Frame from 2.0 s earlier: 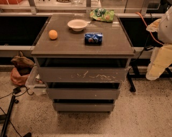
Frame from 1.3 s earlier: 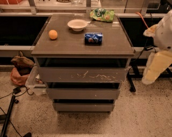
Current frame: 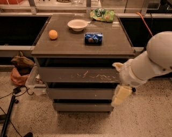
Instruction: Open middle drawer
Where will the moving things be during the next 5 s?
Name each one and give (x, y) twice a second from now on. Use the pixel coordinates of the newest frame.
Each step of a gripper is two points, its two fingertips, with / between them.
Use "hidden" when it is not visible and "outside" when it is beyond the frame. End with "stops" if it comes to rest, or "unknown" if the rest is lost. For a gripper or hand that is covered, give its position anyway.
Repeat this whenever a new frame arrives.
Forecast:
robot gripper: (113, 64)/(113, 105) (93, 76)/(93, 116) (85, 79)/(85, 118) (83, 80)/(81, 118) (84, 86)/(81, 120) (87, 91)/(83, 122) (91, 91)/(85, 121) (90, 89)/(84, 117) (89, 85)/(85, 112) (89, 83)/(86, 108) (91, 82)/(87, 107)

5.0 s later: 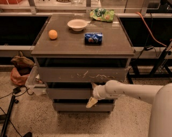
robot gripper: (91, 82)/(87, 107) (93, 84)/(88, 108) (92, 86)/(87, 110) (89, 85)/(85, 108) (86, 82)/(83, 106) (86, 82)/(83, 106) (86, 83)/(83, 106) (86, 85)/(83, 108) (85, 86)/(84, 109) (85, 87)/(83, 111) (85, 90)/(83, 114)

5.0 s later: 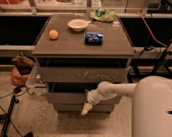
gray drawer: (83, 94) (83, 94) (83, 95) (83, 98) (83, 98) (83, 98) (83, 98) (83, 99) (83, 100) stops
robot gripper: (85, 90)/(83, 114) (85, 91)/(83, 115) (85, 92)/(83, 116) (86, 97)/(83, 123) (84, 97)/(81, 122) (80, 98)/(79, 124) (77, 98)/(76, 125) (77, 100)/(76, 126) (77, 102)/(76, 128) (77, 103)/(76, 130) (76, 104)/(75, 131)

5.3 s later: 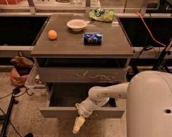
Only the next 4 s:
gray drawer: (82, 102) (82, 103) (82, 104) (82, 104) (82, 105) stops
robot gripper: (76, 105)/(74, 132) (78, 107)/(75, 135) (78, 109)/(75, 136) (78, 110)/(75, 136) (79, 111)/(76, 136) (79, 113)/(76, 136) (87, 111)/(82, 136) (99, 107)/(91, 135) (110, 104)/(101, 134)

